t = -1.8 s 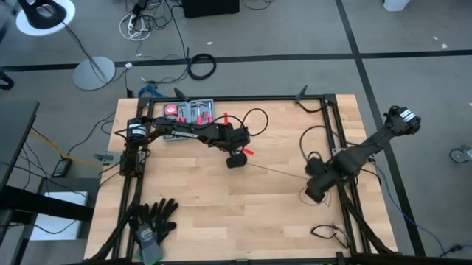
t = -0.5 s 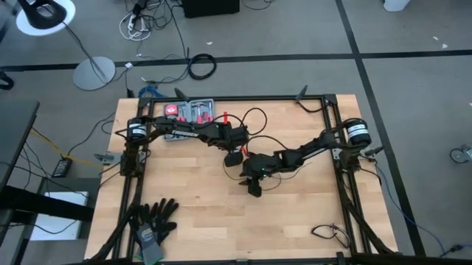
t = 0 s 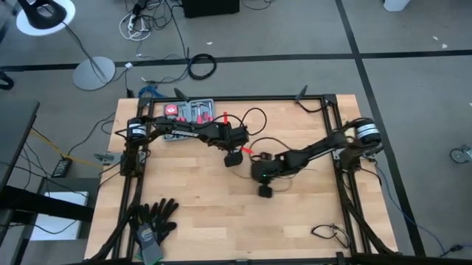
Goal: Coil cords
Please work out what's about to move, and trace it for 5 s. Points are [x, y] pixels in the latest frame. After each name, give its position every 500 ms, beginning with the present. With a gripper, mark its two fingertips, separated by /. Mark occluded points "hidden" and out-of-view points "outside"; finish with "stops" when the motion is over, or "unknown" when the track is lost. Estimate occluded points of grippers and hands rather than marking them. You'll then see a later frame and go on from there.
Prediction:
black cord spool with white label: [236, 158] [241, 157] [242, 157] [239, 125] [237, 106] [237, 106] [237, 106] [237, 106] [237, 106] hidden hidden
thin black cord: [271, 177] [291, 183] [291, 175] [287, 167] [283, 163] [281, 167] stops
robot's left gripper: [231, 138]/[235, 155] [233, 137]/[237, 154] [234, 137]/[239, 153] [228, 132]/[233, 149] [228, 136]/[233, 153] [221, 134]/[228, 150] [221, 125]/[229, 141] [223, 102]/[233, 115] [232, 90]/[241, 102] [227, 106]/[235, 119] [229, 131]/[234, 145]
robot's right gripper: [254, 180]/[254, 179] [293, 184]/[293, 184] [320, 186]/[320, 186] [306, 170]/[306, 170] [278, 164]/[279, 162] [258, 168]/[260, 163] [249, 135]/[253, 130] [250, 133]/[255, 127] [251, 135]/[256, 129] [253, 140]/[257, 134] [259, 151]/[263, 145]

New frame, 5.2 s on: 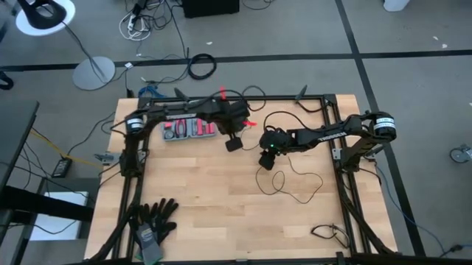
thin black cord: [280, 168] [280, 168] [280, 168] [280, 168] [280, 168] [280, 168] [280, 168] [280, 169] [281, 174] [282, 178] [282, 179]
robot's left gripper: [231, 129]/[236, 144] [220, 102]/[232, 115] [222, 107]/[234, 117] [220, 111]/[233, 121] [223, 114]/[236, 123] [226, 118]/[235, 125] [229, 117]/[234, 120] [231, 121]/[234, 123] [240, 138]/[240, 138] [240, 159]/[241, 159] [240, 158]/[241, 159]
robot's right gripper: [261, 154]/[264, 147] [261, 154]/[264, 147] [259, 153]/[262, 146] [258, 153]/[261, 146] [257, 152]/[261, 146] [257, 152]/[261, 146] [257, 152]/[260, 146] [257, 152]/[260, 146] [270, 158]/[273, 151] [272, 168]/[274, 162] [267, 170]/[270, 164]

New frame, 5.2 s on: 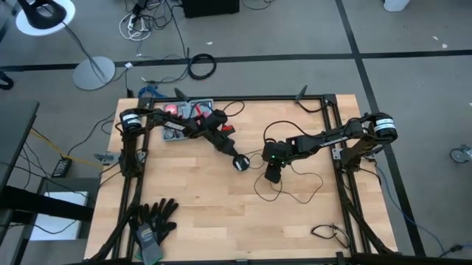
robot's left gripper: [238, 156]/[239, 157] [231, 147]/[233, 147] [231, 132]/[233, 135] [233, 143]/[235, 146] [232, 142]/[234, 146] [236, 140]/[239, 145] [232, 139]/[237, 148] [233, 146]/[238, 156] [234, 149]/[238, 158] [231, 150]/[235, 160] [226, 152]/[229, 161]
robot's right gripper: [267, 170]/[270, 164] [267, 170]/[270, 164] [266, 170]/[268, 163] [265, 169]/[267, 163] [263, 169]/[265, 163] [262, 169]/[264, 163] [262, 169]/[264, 163] [260, 168]/[263, 162] [260, 168]/[262, 161] [253, 167]/[255, 160] [244, 164]/[244, 157]

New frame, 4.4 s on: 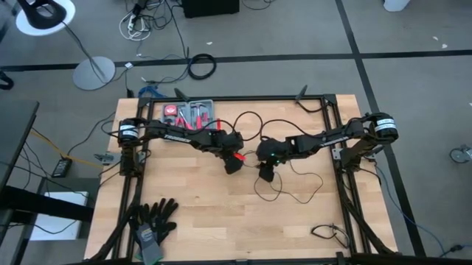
robot's left gripper: [232, 150]/[236, 159] [226, 152]/[230, 161] [224, 152]/[228, 162] [223, 151]/[227, 161] [223, 151]/[227, 161] [226, 150]/[230, 159] [226, 150]/[230, 159] [227, 150]/[231, 159] [225, 154]/[229, 163] [223, 150]/[228, 160] [223, 149]/[227, 159]
robot's right gripper: [257, 168]/[259, 161] [245, 163]/[245, 156] [235, 159]/[235, 155] [240, 155]/[240, 155] [256, 151]/[256, 151] [265, 161]/[265, 160] [255, 162]/[256, 155] [254, 160]/[255, 154] [255, 158]/[255, 158] [255, 160]/[255, 160] [265, 169]/[265, 169]

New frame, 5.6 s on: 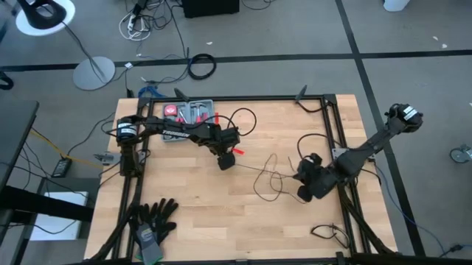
black cord spool with white label: [228, 160] [227, 160] [227, 160] [227, 160] [228, 159] [230, 157] [231, 156] [238, 153] [243, 152] stops
thin black cord: [280, 180] [283, 179] [280, 181] [279, 183] [280, 183] [282, 183] [284, 183] [288, 182] stops
robot's left gripper: [222, 148]/[227, 157] [222, 147]/[226, 157] [222, 147]/[227, 156] [222, 147]/[227, 157] [222, 147]/[227, 157] [220, 148]/[225, 157] [222, 147]/[226, 156] [225, 144]/[229, 154] [240, 142]/[244, 151] stops
robot's right gripper: [293, 177]/[293, 177] [327, 172]/[327, 172] [285, 166]/[288, 160] [248, 178]/[248, 171] [241, 186]/[240, 180] [248, 184]/[248, 184] [275, 193]/[275, 193] [298, 206]/[298, 206] [293, 200]/[293, 200] stops

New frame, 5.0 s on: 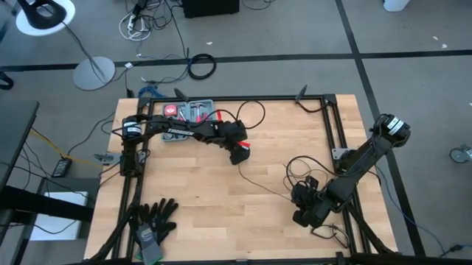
thin black cord: [291, 182] [294, 184] [296, 193] stops
robot's right gripper: [292, 201]/[292, 201] [299, 209]/[299, 208] [285, 180]/[286, 179] [263, 170]/[264, 167] [242, 171]/[245, 164] [245, 175]/[246, 174] [276, 190]/[276, 190] [294, 190]/[294, 189] [261, 176]/[262, 172] [247, 179]/[249, 172] [247, 180]/[249, 172]

